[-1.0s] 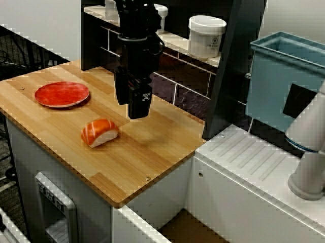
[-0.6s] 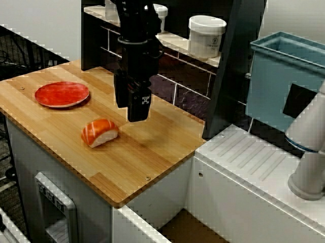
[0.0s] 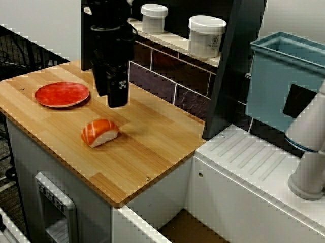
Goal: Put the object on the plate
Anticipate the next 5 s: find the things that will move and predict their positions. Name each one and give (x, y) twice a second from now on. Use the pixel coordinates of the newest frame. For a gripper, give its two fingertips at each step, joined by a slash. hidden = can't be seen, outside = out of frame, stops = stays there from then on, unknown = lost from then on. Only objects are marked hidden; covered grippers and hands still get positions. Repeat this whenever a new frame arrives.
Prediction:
salmon sushi piece: (100, 133) (100, 133) (100, 133) (100, 133) (100, 133) (100, 125) (99, 89) (83, 74) (63, 73) (60, 82) (62, 92)
black robot gripper: (103, 95)/(118, 106) (100, 109)/(114, 123) (100, 114)/(115, 130) (94, 124)/(108, 139) (92, 132)/(107, 146) (95, 125)/(107, 136) (94, 89)/(106, 100) (78, 74)/(90, 84) (58, 73)/(70, 83) (54, 82)/(65, 92) (57, 92)/(68, 102)

